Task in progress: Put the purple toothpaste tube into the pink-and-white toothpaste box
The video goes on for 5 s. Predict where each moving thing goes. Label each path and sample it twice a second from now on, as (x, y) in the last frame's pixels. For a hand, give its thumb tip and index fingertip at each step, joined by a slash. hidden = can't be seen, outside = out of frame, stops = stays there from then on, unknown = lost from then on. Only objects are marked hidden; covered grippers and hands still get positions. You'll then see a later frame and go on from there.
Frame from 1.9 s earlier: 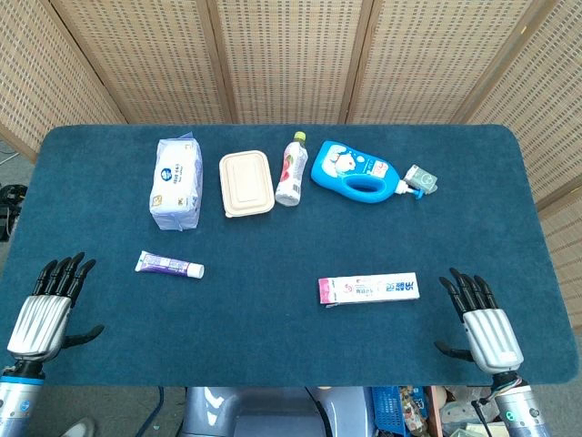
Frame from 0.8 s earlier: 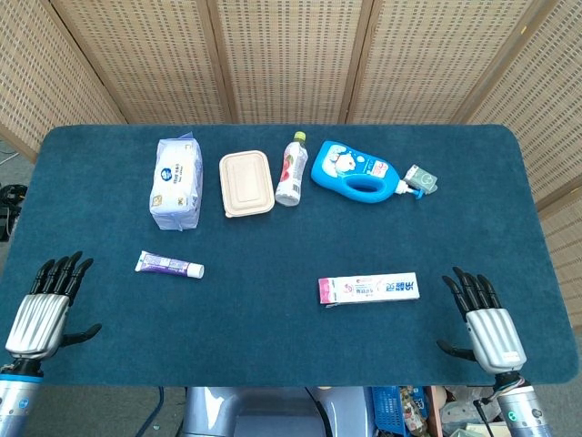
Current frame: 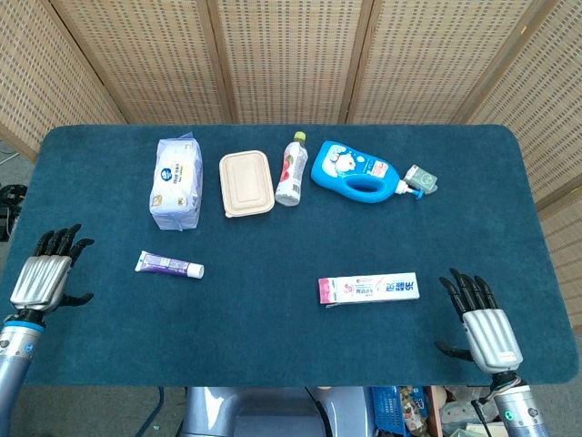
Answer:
purple toothpaste tube: (169, 265) (169, 265) (169, 265) (169, 265) (169, 265) (169, 265) (169, 264) (174, 259) (176, 254) (176, 251) (177, 249)
left robot hand: (93, 294)/(94, 241) (113, 280)/(117, 239) (134, 281)/(138, 245) (149, 280)/(153, 247) (156, 278)/(160, 249) (159, 276)/(162, 252) (159, 272)/(161, 252) (163, 268)/(164, 250) (167, 264)/(166, 248) (168, 260)/(165, 244) (168, 258)/(165, 242)
right robot hand: (435, 342)/(440, 278) (434, 342)/(438, 278) (434, 342)/(440, 277) (434, 341)/(440, 276) (434, 340)/(440, 275) (434, 340)/(440, 275) (434, 339)/(441, 275) (433, 339)/(439, 277) (428, 330)/(431, 268) (413, 323)/(409, 263) (386, 322)/(377, 264)

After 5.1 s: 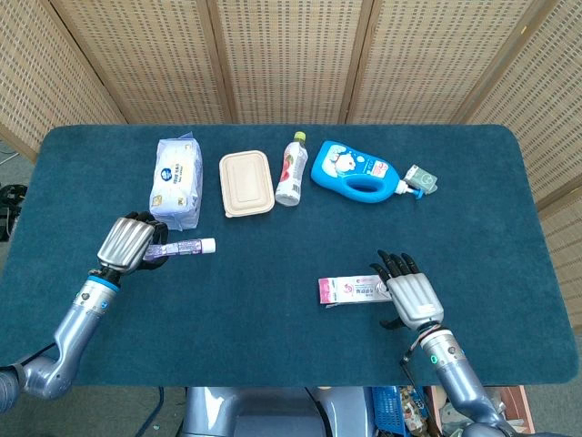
purple toothpaste tube: (177, 249) (176, 249) (173, 248) (175, 249) (172, 248) (187, 255) (207, 261) (227, 273) (223, 272) (221, 274) (228, 279)
pink-and-white toothpaste box: (368, 289) (368, 289) (368, 289) (368, 289) (369, 292) (351, 289) (336, 287) (327, 286) stops
left robot hand: (168, 258)/(166, 242) (166, 257)/(164, 242) (165, 256)/(162, 241) (166, 258)/(164, 242) (164, 256)/(161, 241) (177, 263)/(175, 248) (196, 270)/(193, 256) (216, 282)/(213, 267) (213, 281)/(209, 267) (211, 283)/(208, 268) (218, 288)/(215, 272)
right robot hand: (380, 322)/(370, 265) (367, 320)/(357, 266) (363, 316)/(355, 265) (358, 311)/(354, 269) (356, 307)/(356, 276) (337, 304)/(339, 273) (323, 302)/(326, 270) (314, 301)/(318, 269) stops

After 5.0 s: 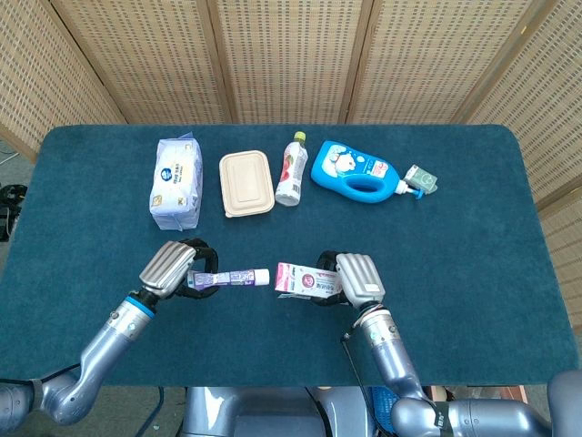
purple toothpaste tube: (228, 279) (236, 280) (244, 284) (249, 285) (256, 285) (259, 286) (263, 287) (269, 290) (273, 290) (276, 284) (284, 251)
pink-and-white toothpaste box: (326, 284) (325, 285) (319, 289) (315, 289) (312, 290) (310, 293) (307, 295) (306, 297) (304, 297) (306, 291) (323, 278)
left robot hand: (218, 288)/(215, 272) (226, 289)/(222, 273) (234, 293)/(229, 278) (239, 292)/(234, 278) (247, 292)/(243, 278) (250, 293)/(246, 279) (254, 293)/(249, 279) (255, 298)/(255, 278) (256, 304)/(261, 264) (255, 299)/(260, 258) (244, 290)/(246, 253)
right robot hand: (311, 299)/(318, 267) (309, 300)/(316, 268) (306, 302)/(313, 270) (302, 303)/(310, 271) (298, 304)/(306, 272) (296, 303)/(304, 272) (292, 303)/(300, 274) (289, 305)/(297, 276) (288, 304)/(295, 275) (292, 294)/(300, 269) (312, 273)/(317, 253)

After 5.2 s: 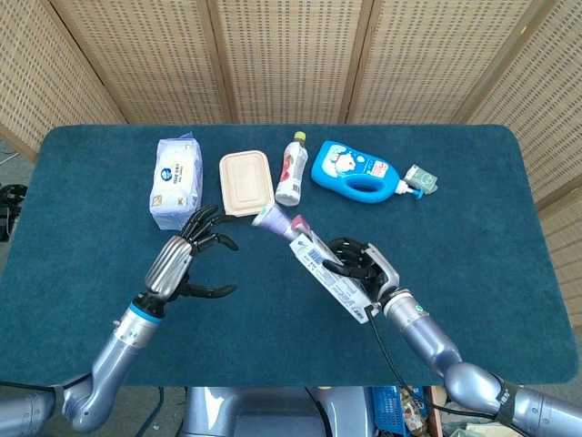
purple toothpaste tube: (288, 231) (306, 218) (362, 175) (383, 167) (415, 164) (440, 169) hidden hidden hidden hidden hidden
pink-and-white toothpaste box: (334, 271) (350, 261) (376, 237) (389, 231) (411, 228) (427, 231) (428, 234) (420, 241) (393, 264) (397, 283) (399, 307)
left robot hand: (236, 287)/(238, 249) (218, 284)/(218, 248) (216, 282)/(216, 246) (217, 282)/(216, 247) (219, 283)/(217, 249) (220, 284)/(218, 250) (220, 285)/(218, 252) (218, 286)/(216, 254) (210, 288)/(210, 256) (194, 293)/(194, 262) (181, 300)/(182, 269)
right robot hand: (323, 263)/(326, 246) (345, 250)/(347, 235) (384, 226)/(386, 224) (400, 223)/(392, 224) (427, 221)/(399, 227) (449, 228)/(397, 228) (451, 233)/(396, 231) (438, 241)/(394, 234) (382, 269)/(387, 237) (384, 294)/(392, 262) (387, 319)/(393, 278)

